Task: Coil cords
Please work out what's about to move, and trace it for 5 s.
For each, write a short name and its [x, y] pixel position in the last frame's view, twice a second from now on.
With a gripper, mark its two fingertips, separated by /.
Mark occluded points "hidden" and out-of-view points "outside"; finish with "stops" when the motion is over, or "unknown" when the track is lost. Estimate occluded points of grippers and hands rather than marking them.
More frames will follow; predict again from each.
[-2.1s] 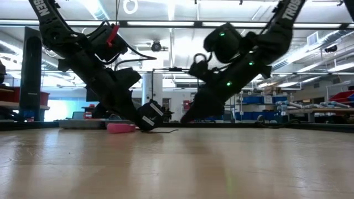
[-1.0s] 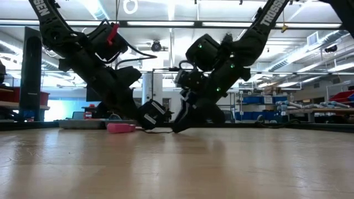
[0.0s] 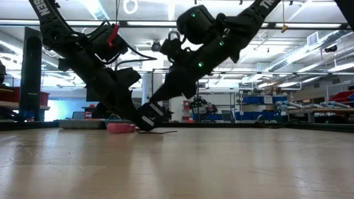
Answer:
thin black cord: [157, 133] [157, 133] [157, 133] [157, 132] [151, 117] [153, 106] [161, 111] [165, 124] [169, 134] stops
robot's right gripper: [152, 102]/[152, 102] [177, 117]/[177, 117] [171, 132]/[169, 129] [170, 134]/[170, 134] [160, 110]/[160, 110] [158, 82]/[158, 82] [171, 112]/[171, 112] [171, 126]/[171, 126] [200, 117]/[200, 117] [195, 94]/[195, 94] [189, 102]/[189, 103]

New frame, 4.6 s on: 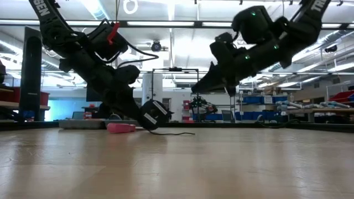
thin black cord: [169, 134] [169, 134] [169, 134] [169, 134] [171, 134] [175, 133] [174, 133] [173, 132] [166, 120] [166, 125] [170, 134]
robot's right gripper: [192, 91]/[192, 91] [186, 102]/[187, 102] [186, 113]/[188, 112] [173, 142]/[174, 139] [172, 120]/[172, 120] [163, 97]/[163, 97] [195, 127]/[195, 126] [188, 140]/[188, 138] [176, 129]/[176, 129] [152, 91]/[152, 91] [169, 109]/[169, 109]

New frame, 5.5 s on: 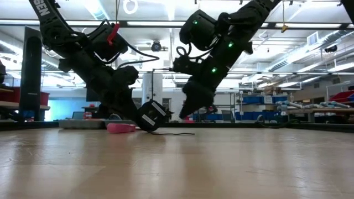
black cord spool: [151, 117] [151, 116] [151, 116] [151, 116] [153, 115] [152, 116] [154, 113] [157, 110] [159, 107] [160, 106] [157, 111]
thin black cord: [170, 134] [169, 134] [169, 133] [167, 130] [160, 121] [164, 134] [169, 134] [174, 134] [176, 131] [172, 124] [169, 120]
robot's left gripper: [141, 121]/[141, 121] [141, 121]/[141, 121] [141, 121]/[141, 120] [141, 121]/[141, 121] [143, 119]/[143, 119] [140, 121]/[140, 121] [142, 120]/[142, 120] [144, 117]/[144, 117] [152, 108]/[152, 108] [150, 110]/[150, 110] [145, 116]/[145, 116]
robot's right gripper: [181, 117]/[181, 117] [205, 101]/[205, 101] [190, 117]/[191, 117] [178, 141]/[179, 140] [151, 108]/[152, 108] [165, 109]/[165, 109] [180, 115]/[180, 115] [176, 130]/[176, 129] [186, 138]/[186, 137] [187, 130]/[187, 130] [157, 96]/[157, 96]

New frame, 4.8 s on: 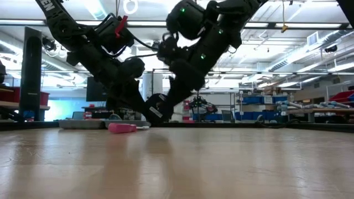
black cord spool: [158, 108] [155, 113] [155, 113] [155, 113] [154, 114] [153, 115] [153, 115] [155, 112] [157, 109] [155, 111] [153, 114]
thin black cord: [163, 108] [175, 132] [178, 133] [178, 133] [178, 133] [169, 121] [151, 99] [149, 94] [158, 100] [175, 121] [185, 134]
robot's left gripper: [149, 112]/[149, 112] [143, 117]/[143, 117] [144, 116]/[144, 116] [144, 117]/[144, 117] [143, 118]/[143, 118] [142, 118]/[142, 118] [142, 118]/[142, 118] [145, 115]/[145, 115] [146, 113]/[146, 113] [147, 112]/[147, 112] [142, 120]/[142, 120]
robot's right gripper: [163, 112]/[163, 112] [162, 92]/[162, 92] [198, 116]/[196, 114] [196, 126]/[193, 123] [195, 138]/[193, 135] [185, 127]/[185, 127] [156, 93]/[156, 93] [150, 87]/[150, 87] [163, 95]/[163, 95] [184, 117]/[184, 117] [194, 120]/[194, 120]

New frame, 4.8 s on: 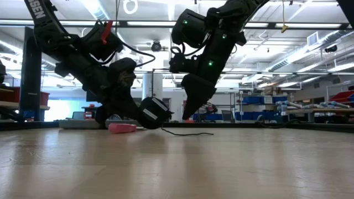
black cord spool: [154, 113] [153, 117] [154, 114] [156, 111] [164, 96] [164, 97] [159, 107] [162, 109] [168, 110] [164, 115] [170, 114]
thin black cord: [185, 134] [185, 134] [187, 134] [188, 134] [189, 132] [183, 121] [162, 91] [157, 88] [158, 93] [178, 109] [206, 131]
robot's left gripper: [142, 117]/[142, 117] [141, 121]/[141, 121] [146, 114]/[146, 114] [144, 117]/[144, 117] [151, 108]/[151, 108] [158, 97]/[158, 97] [149, 113]/[149, 113] [152, 110]/[152, 110] [156, 115]/[156, 115] [153, 119]/[153, 119] [159, 124]/[159, 124]
robot's right gripper: [185, 118]/[185, 118] [221, 106]/[221, 106] [215, 112]/[216, 112] [201, 132]/[202, 129] [210, 141]/[210, 140] [196, 122]/[196, 122] [165, 86]/[165, 86] [156, 80]/[156, 80] [159, 88]/[159, 88] [180, 107]/[180, 107] [182, 109]/[182, 109]

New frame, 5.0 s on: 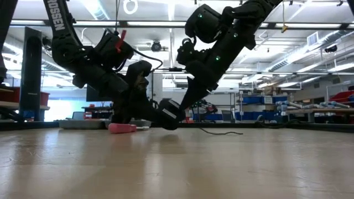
black cord spool: [170, 114] [171, 117] [174, 121] [173, 126] stops
thin black cord: [206, 131] [206, 131] [210, 128] [210, 122] stops
robot's left gripper: [159, 124]/[159, 124] [160, 121]/[161, 119] [158, 119]/[160, 112] [157, 111]/[160, 105] [150, 82]/[152, 79] [155, 73]/[157, 72] [170, 72]/[171, 71] [176, 66]/[179, 64] [172, 70]/[177, 67] [179, 61]/[187, 53] [166, 79]/[174, 72]
robot's right gripper: [182, 109]/[182, 109] [192, 114]/[192, 114] [202, 120]/[202, 120] [212, 112]/[212, 112] [220, 103]/[220, 103] [217, 98]/[217, 98] stops

